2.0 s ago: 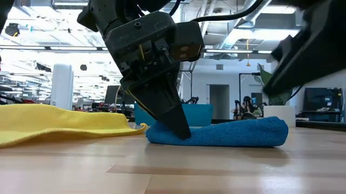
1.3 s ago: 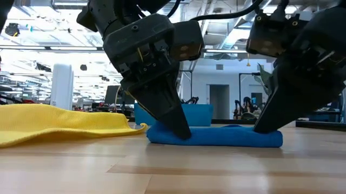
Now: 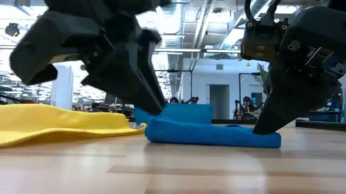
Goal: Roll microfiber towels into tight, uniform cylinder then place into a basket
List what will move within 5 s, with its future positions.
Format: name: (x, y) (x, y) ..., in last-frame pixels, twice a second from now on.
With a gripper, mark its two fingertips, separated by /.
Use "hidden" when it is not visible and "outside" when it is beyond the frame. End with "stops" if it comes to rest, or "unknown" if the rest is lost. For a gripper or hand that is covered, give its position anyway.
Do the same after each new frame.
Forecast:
blue microfiber towel: (212, 134) (212, 134) (212, 134) (216, 135) (215, 134) (215, 133) (219, 135) (223, 136) (221, 135) (221, 135) (223, 136)
left gripper: (157, 113)/(163, 107) (153, 127)/(165, 113) (155, 136)/(170, 116) (161, 144)/(167, 125) (158, 142)/(168, 121) (153, 122)/(168, 108) (156, 141)/(172, 123) (161, 149)/(175, 127) (165, 126)/(178, 107) (159, 140)/(175, 116) (160, 149)/(172, 127)
right gripper: (259, 134)/(257, 131) (259, 134)/(257, 131) (259, 134)/(257, 131) (265, 135)/(262, 132) (265, 135)/(262, 132) (265, 135)/(262, 132) (268, 136)/(264, 133) (273, 137)/(269, 133) stops

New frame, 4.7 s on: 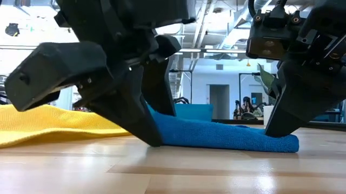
blue microfiber towel: (222, 135) (233, 139) (252, 146) (255, 145) (254, 142) (251, 141) (250, 141) (246, 140) (238, 139) (232, 139) (239, 140)
left gripper: (157, 145)/(174, 120) (166, 149)/(174, 131) (179, 148)/(179, 140) (184, 147)/(180, 139) (184, 144)/(171, 134) (181, 141)/(165, 132) (181, 140)/(165, 131) (182, 139)/(165, 130) (181, 139)/(164, 130) (176, 140)/(159, 130) (174, 131)/(168, 125)
right gripper: (273, 137)/(269, 133) (290, 140)/(285, 136) (327, 146)/(319, 141) (339, 144)/(329, 140) outside outside (345, 130)/(320, 113) (338, 147)/(297, 131) (307, 155)/(288, 134) (291, 148)/(282, 132) (302, 151)/(290, 134)

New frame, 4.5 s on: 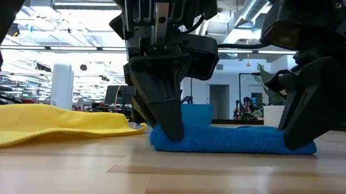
blue microfiber towel: (232, 139) (239, 140) (241, 139) (243, 140) (246, 141) (249, 142) (252, 141) (252, 141) (253, 142) stops
left gripper: (176, 140)/(159, 130) (174, 131)/(168, 125) (168, 112)/(174, 104) (159, 116)/(174, 105) (158, 131)/(176, 120) (162, 139)/(175, 125) (158, 128)/(171, 113) (166, 115)/(183, 103) (171, 140)/(185, 127) (172, 140)/(179, 131) (172, 133)/(168, 130)
right gripper: (291, 148)/(282, 132) (302, 151)/(290, 134) (306, 151)/(294, 135) (309, 152)/(296, 135) (312, 153)/(299, 136) (315, 152)/(301, 136) (319, 151)/(304, 135) (319, 151)/(304, 135) (319, 151)/(304, 135) (322, 147)/(307, 134) (332, 139)/(317, 132)

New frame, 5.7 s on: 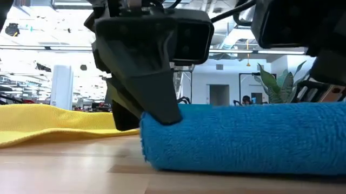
blue microfiber towel: (257, 138) (254, 148) (241, 149) (251, 143) (250, 143) (230, 142) (211, 141) (205, 140) (194, 138) (194, 133) (194, 131)
left gripper: (172, 123)/(152, 129) (161, 135)/(141, 134) (119, 148)/(111, 139) (156, 141)/(137, 135) (167, 138)/(146, 134) (167, 139)/(146, 134) (168, 139)/(146, 134) (171, 138)/(149, 135) (170, 130)/(152, 137) (154, 113)/(148, 126) (171, 79)/(172, 74)
right gripper: (345, 127)/(330, 128) (345, 135)/(332, 132) outside outside (345, 148)/(324, 139) (315, 145)/(297, 137) (285, 142)/(269, 135) (275, 142)/(261, 135) (254, 140)/(248, 133) stops

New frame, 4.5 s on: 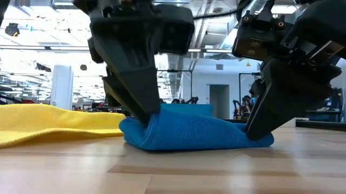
blue microfiber towel: (194, 133) (194, 131) (194, 131) (198, 132) (203, 134) (205, 134) (204, 132) (204, 132) (203, 132) (197, 133) (191, 132)
left gripper: (154, 113)/(148, 126) (171, 79)/(172, 74) (196, 110)/(198, 105) (184, 122)/(184, 118) (173, 135)/(171, 131) (171, 137)/(168, 134) (171, 137)/(168, 134) (171, 137)/(168, 134) (171, 137)/(168, 134) (171, 137)/(168, 134) (157, 139)/(158, 133)
right gripper: (252, 140)/(248, 133) (251, 140)/(247, 133) (248, 138)/(245, 133) (249, 138)/(246, 133) (249, 138)/(246, 133) (248, 137)/(245, 133) (267, 96)/(263, 92) (288, 112)/(262, 95) (265, 140)/(244, 120) (243, 143)/(235, 126) (229, 139)/(228, 128)

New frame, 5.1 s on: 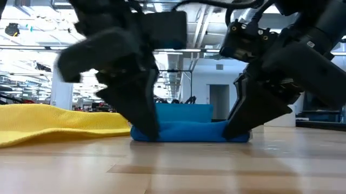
blue microfiber towel: (190, 132) (185, 131) (182, 131) (183, 131) (193, 133) (225, 138) (253, 144) (246, 143) stops
left gripper: (154, 139)/(156, 133) (144, 111)/(154, 102) (143, 120)/(157, 105) (134, 138)/(148, 118) (136, 143)/(140, 128) (111, 153)/(119, 135) (97, 155)/(111, 136) (158, 122)/(164, 111) (179, 133)/(182, 122) (190, 127)/(192, 118) (190, 127)/(193, 123)
right gripper: (227, 138)/(227, 128) (222, 138)/(224, 129) (222, 139)/(224, 129) (222, 139)/(224, 129) (236, 142)/(234, 131) (292, 143)/(284, 134) (342, 143)/(328, 137) (327, 145)/(312, 137) (321, 145)/(306, 137) stops

